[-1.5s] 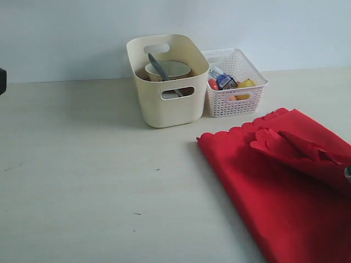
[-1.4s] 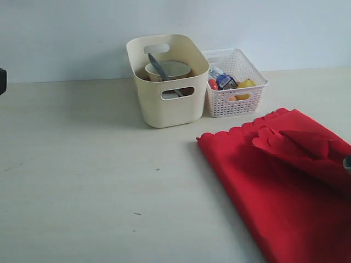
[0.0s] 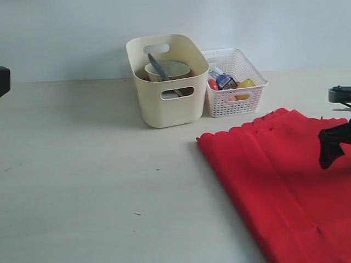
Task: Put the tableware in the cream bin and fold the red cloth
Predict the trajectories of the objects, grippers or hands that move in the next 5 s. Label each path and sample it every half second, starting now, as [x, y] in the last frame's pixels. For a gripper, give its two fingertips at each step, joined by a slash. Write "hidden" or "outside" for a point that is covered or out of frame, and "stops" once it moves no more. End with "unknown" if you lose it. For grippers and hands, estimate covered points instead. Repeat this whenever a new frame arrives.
red cloth: [295, 182] [295, 182] [295, 182] [293, 182] [301, 180] [321, 176] [321, 173] [321, 171] [320, 169] [326, 167] [322, 154]
robot's left gripper: outside/[29, 79] outside/[29, 77] outside/[41, 86] outside/[67, 116] [68, 142]/[117, 220] [67, 148]/[107, 229] [72, 135]/[123, 168] [60, 130]/[111, 162] [46, 141]/[99, 169] outside/[9, 124] outside
robot's right gripper: [323, 165]/outside [320, 170]/outside [328, 161]/outside [324, 166]/outside outside outside outside outside outside outside outside

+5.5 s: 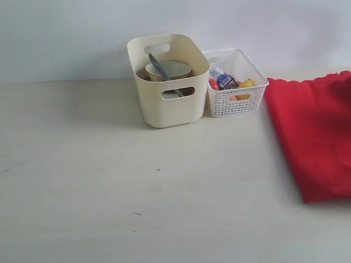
red cloth: [315, 134] [311, 121] [309, 111] stops

